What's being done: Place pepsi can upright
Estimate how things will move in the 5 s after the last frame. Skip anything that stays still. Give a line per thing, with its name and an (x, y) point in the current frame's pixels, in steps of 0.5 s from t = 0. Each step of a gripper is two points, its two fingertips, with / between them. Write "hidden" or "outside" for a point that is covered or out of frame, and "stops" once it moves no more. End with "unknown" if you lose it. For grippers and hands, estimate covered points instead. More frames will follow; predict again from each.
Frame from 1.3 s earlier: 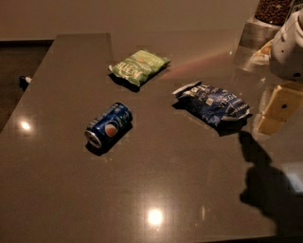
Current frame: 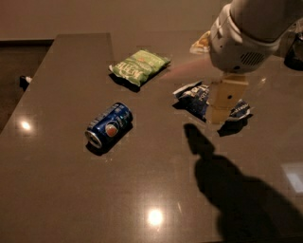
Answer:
blue Pepsi can: (108, 125) (108, 125) (108, 125) (108, 125) (108, 125) (108, 125) (110, 123) (115, 115) (129, 104) (135, 109) (131, 117)
white gripper with yellow fingers: (214, 127)/(192, 50) (178, 136)/(144, 66) (143, 145)/(96, 83) (127, 152)/(78, 98) (120, 157)/(74, 110) (118, 160)/(79, 119) (114, 153)/(86, 123) (113, 140)/(94, 119) (121, 126)/(107, 102) (123, 124)/(113, 97) (117, 125)/(110, 97)

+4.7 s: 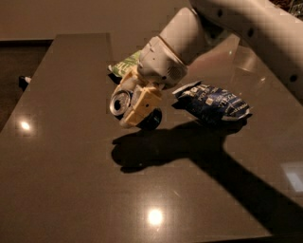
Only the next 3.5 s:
blue Pepsi can: (136, 111) (129, 119) (122, 124) (126, 129) (129, 133) (132, 132) (135, 130) (137, 130)
white gripper with yellow fingers: (123, 124)/(115, 95) (115, 125)/(109, 98) (109, 125)/(107, 100) (113, 129)/(113, 103) (116, 134)/(117, 108) (117, 138)/(121, 104) (118, 141)/(125, 101) (119, 143)/(128, 99)

